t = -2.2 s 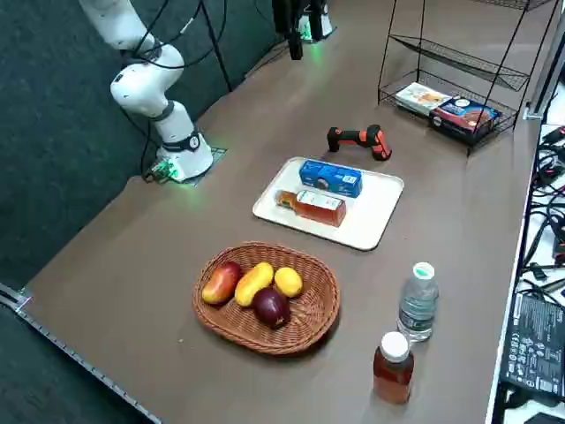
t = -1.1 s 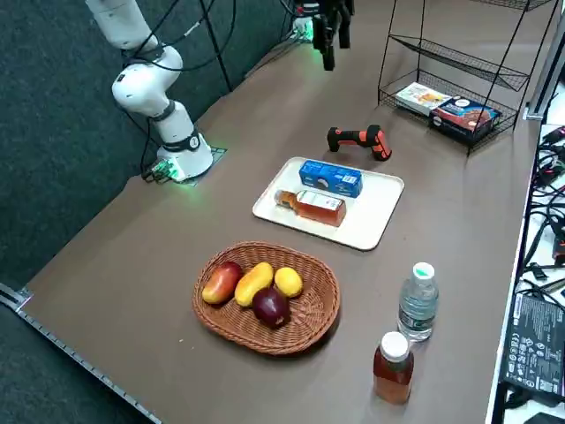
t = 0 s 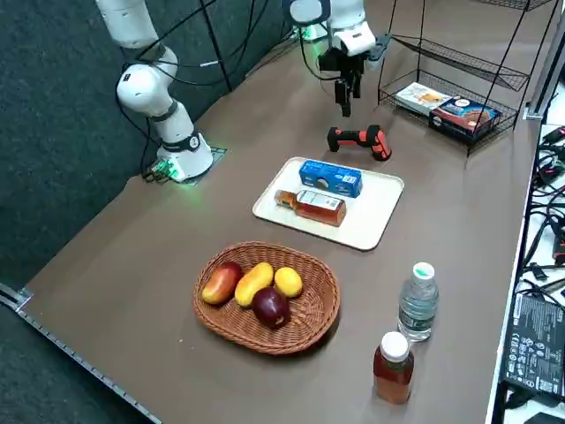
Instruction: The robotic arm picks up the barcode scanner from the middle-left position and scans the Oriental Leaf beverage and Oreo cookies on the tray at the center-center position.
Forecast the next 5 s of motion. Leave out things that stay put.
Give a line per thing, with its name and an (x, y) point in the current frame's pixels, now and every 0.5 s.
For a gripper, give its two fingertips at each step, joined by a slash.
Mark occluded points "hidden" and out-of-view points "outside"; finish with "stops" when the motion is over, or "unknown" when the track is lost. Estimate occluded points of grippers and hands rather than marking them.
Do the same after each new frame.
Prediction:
orange and black barcode scanner: (362, 140) (362, 140) (362, 140) (362, 140) (362, 140) (363, 140) (363, 140) (360, 139) (355, 138) (350, 136) (345, 137)
gripper: (347, 115)/(357, 97) (344, 129)/(355, 111) (346, 135)/(357, 118) (351, 142)/(361, 124) (350, 146)/(360, 129) (352, 150)/(362, 134) (356, 149)/(361, 141) (360, 143)/(364, 135) (357, 132)/(363, 123) (342, 142)/(349, 134) (331, 153)/(338, 144)

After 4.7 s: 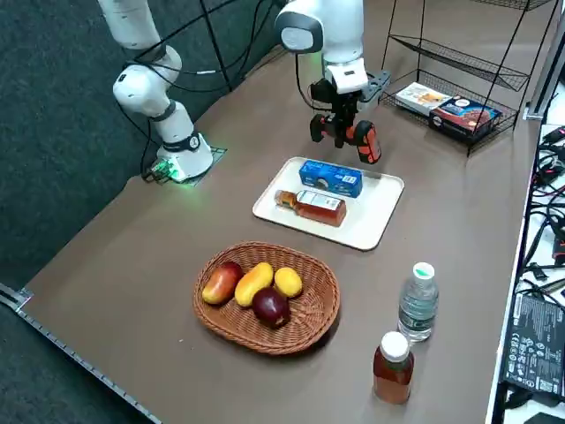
orange and black barcode scanner: (348, 136) (343, 138) (338, 140) (334, 142) (328, 139) (323, 151) (317, 163) (314, 168) (319, 162) (331, 146) (343, 130)
gripper: (340, 146)/(347, 137) (327, 156)/(334, 147) (325, 157)/(331, 148) (327, 153)/(333, 144) (322, 151)/(328, 141) (307, 167)/(314, 156) (307, 174)/(315, 164) (308, 178)/(315, 168) (303, 177)/(310, 166) (322, 157)/(327, 147) (340, 133)/(345, 124)

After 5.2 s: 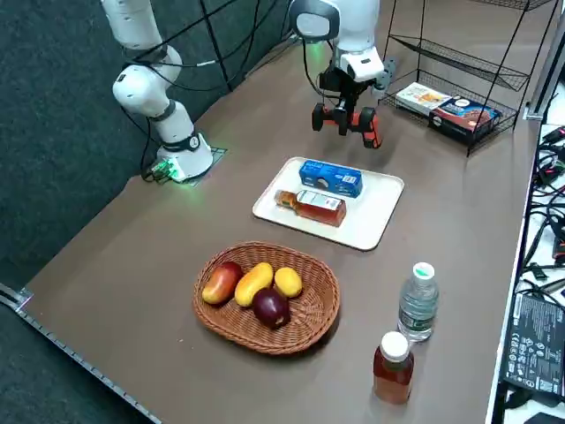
orange and black barcode scanner: (349, 122) (351, 126) (354, 129) (358, 124) (361, 120) (363, 117) (366, 114) (367, 114) (365, 118) (363, 122) (359, 132)
gripper: (343, 134)/(348, 125) (349, 138)/(354, 129) (348, 140)/(353, 132) (351, 134)/(356, 126) (355, 129)/(361, 120) (357, 126)/(363, 117) (359, 124)/(366, 115) (361, 121)/(368, 113) (361, 121)/(368, 113) (357, 130)/(363, 123) (353, 140)/(359, 132)

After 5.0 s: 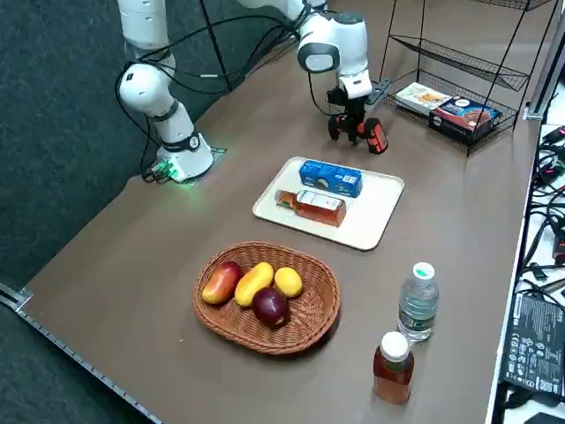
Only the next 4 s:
gripper: (353, 140)/(359, 132) (353, 141)/(358, 134) (352, 142)/(360, 130) (359, 123)/(369, 104) (365, 92)/(377, 74) (359, 66)/(372, 48) (338, 57)/(351, 37) (315, 51)/(332, 32) (296, 51)/(313, 31)

